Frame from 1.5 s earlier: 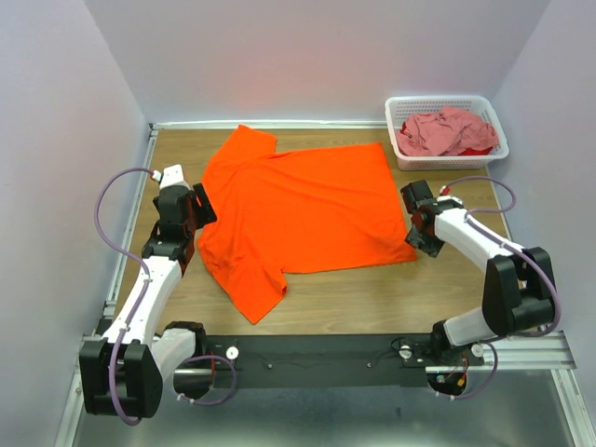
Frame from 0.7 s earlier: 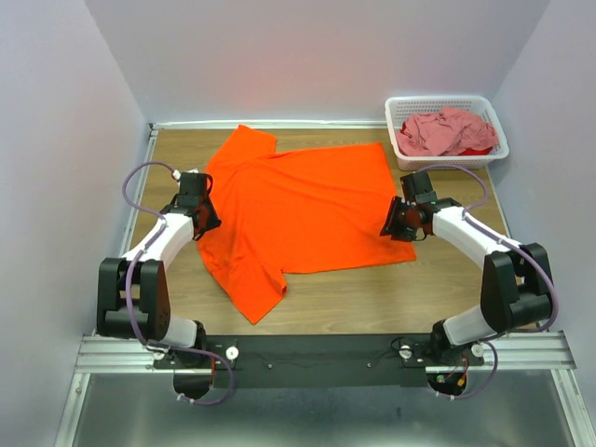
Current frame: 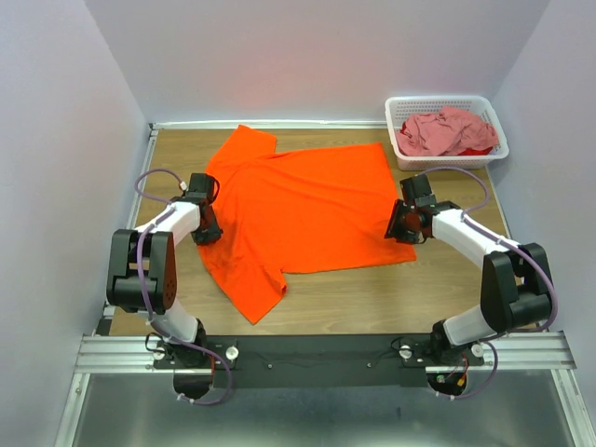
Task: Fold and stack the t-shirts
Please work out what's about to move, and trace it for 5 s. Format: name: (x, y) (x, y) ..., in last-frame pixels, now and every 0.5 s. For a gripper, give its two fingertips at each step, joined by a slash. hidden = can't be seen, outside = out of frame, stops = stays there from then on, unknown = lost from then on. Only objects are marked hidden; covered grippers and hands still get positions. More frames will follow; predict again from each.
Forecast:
robot's left gripper: (207, 242)/(212, 241) (200, 248)/(206, 245) (184, 239)/(207, 229) (189, 257)/(205, 249) (195, 272)/(209, 265) (201, 271)/(206, 269) (202, 270)/(202, 270) stops
robot's right gripper: (387, 236)/(397, 239) (398, 248)/(408, 252) (404, 239)/(417, 243) (400, 239)/(413, 243) (401, 240)/(413, 245) (403, 246)/(415, 250) (406, 255)/(422, 262) (407, 264)/(420, 272) (407, 260)/(419, 268) (407, 258)/(418, 266) (413, 264)/(414, 264)

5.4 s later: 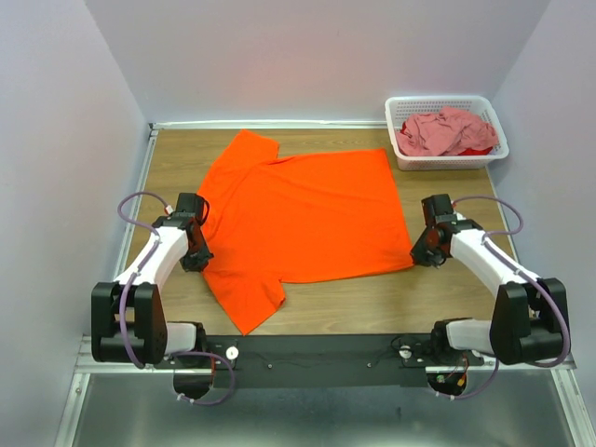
orange t-shirt: (293, 223) (293, 213) (293, 207) (292, 204) stops
robot's left gripper: (200, 269)/(200, 269) (200, 254)/(200, 254) (200, 241)/(200, 241) (200, 233)/(200, 233) (199, 230)/(199, 230) (199, 225)/(199, 225) (188, 223)/(205, 216) (185, 247)/(203, 236) (188, 242)/(203, 231) (192, 241)/(204, 231) (197, 243)/(197, 243)
robot's right gripper: (417, 261)/(417, 261) (417, 237)/(417, 237) (415, 225)/(415, 225) (410, 218)/(410, 218) (409, 211)/(409, 211) (406, 211)/(406, 211) (397, 202)/(412, 208) (398, 217)/(413, 231) (395, 220)/(407, 235) (394, 222)/(405, 236) (401, 234)/(401, 235)

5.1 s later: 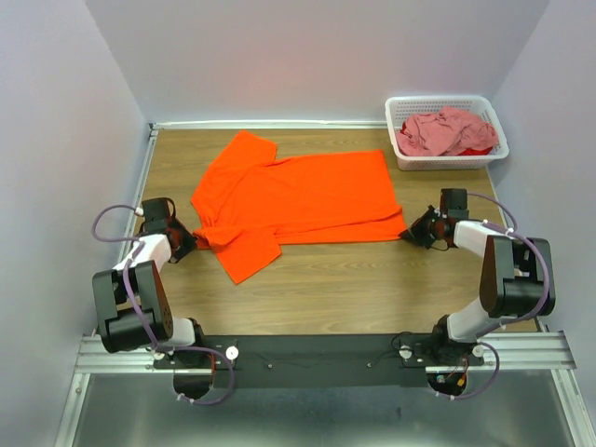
robot's left gripper: (194, 245)/(194, 245) (192, 254)/(192, 254) (174, 250)/(192, 235) (172, 243)/(193, 229) (237, 268)/(250, 263) (244, 275)/(252, 273) (248, 265)/(248, 265) (244, 215)/(244, 215) (237, 197)/(237, 197) (212, 198)/(232, 195) (199, 235)/(209, 231)
robot's right gripper: (402, 235)/(402, 235) (408, 240)/(409, 242) (408, 226)/(421, 236) (390, 231)/(406, 239) (388, 234)/(404, 242) (388, 238)/(403, 245) (387, 239)/(403, 246) (387, 238)/(403, 245) (387, 236)/(404, 243) (394, 231)/(413, 241) (392, 229)/(407, 239)

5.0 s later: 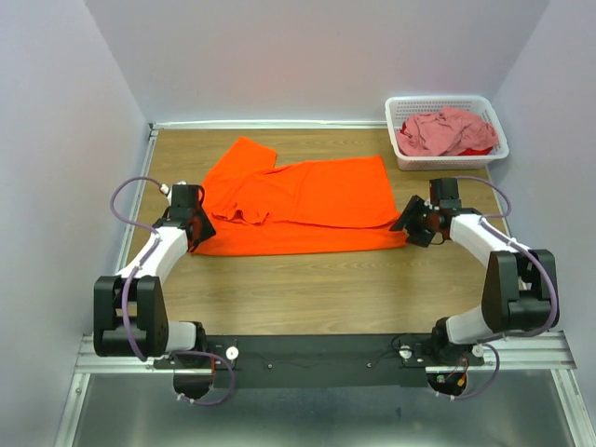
robot's left gripper: (200, 236)/(209, 232) (191, 246)/(197, 242) (182, 242)/(196, 233) (177, 230)/(192, 222) (180, 230)/(195, 222) (194, 229)/(210, 222) (203, 234)/(214, 227) (205, 240)/(214, 234) (205, 239)/(214, 234) (204, 239)/(214, 233) (210, 217)/(225, 211)
robot's right gripper: (392, 229)/(406, 239) (401, 236)/(407, 242) (392, 216)/(402, 222) (356, 232)/(363, 233) (357, 216)/(363, 218) (339, 206)/(351, 206) (255, 227)/(271, 208) (248, 230)/(262, 209) (257, 218)/(272, 198) (273, 191)/(292, 177) (290, 204)/(311, 193)

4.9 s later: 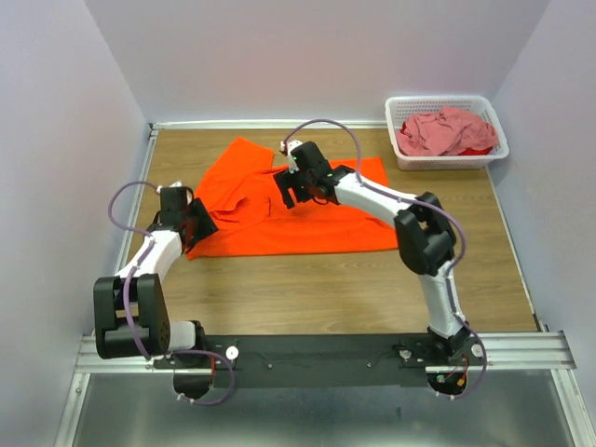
orange t-shirt: (292, 206) (292, 206) (292, 206) (292, 206) (292, 206) (291, 207) (291, 207) (299, 219) (302, 223) stops
robot's left gripper: (203, 234)/(217, 227) (228, 203)/(245, 201) (233, 197)/(250, 200) (227, 201)/(243, 204) (209, 190)/(224, 191) (195, 184)/(210, 181) (198, 239)/(207, 234) (196, 254)/(203, 247) (177, 215)/(193, 205) (192, 186)/(208, 182) (205, 173)/(219, 173)
robot's right gripper: (285, 201)/(305, 190) (309, 230)/(330, 220) (316, 233)/(339, 223) (321, 234)/(344, 224) (326, 233)/(349, 224) (352, 220)/(375, 218) (378, 224)/(392, 230) (394, 242)/(408, 252) (401, 216)/(419, 225) (398, 178)/(415, 184) (387, 192)/(403, 195)

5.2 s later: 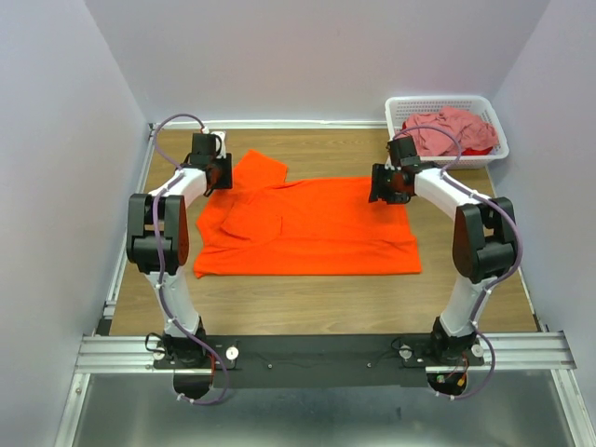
orange t-shirt: (303, 223) (303, 223) (302, 224) (298, 225) (292, 225) (290, 225) (289, 224) stops
robot's left gripper: (215, 183)/(228, 183) (212, 185)/(224, 184) (214, 189)/(223, 188) (213, 198)/(213, 198) (204, 201)/(204, 201) (200, 201)/(200, 201) (200, 201)/(201, 201) (190, 202)/(198, 201) (183, 201)/(191, 199) (187, 201)/(194, 199) (192, 198)/(192, 198)
robot's right gripper: (371, 200)/(387, 202) (371, 200)/(387, 202) (371, 201)/(387, 202) (369, 191)/(386, 192) (368, 173)/(384, 172) (365, 170)/(376, 169) (363, 168)/(369, 167) stops

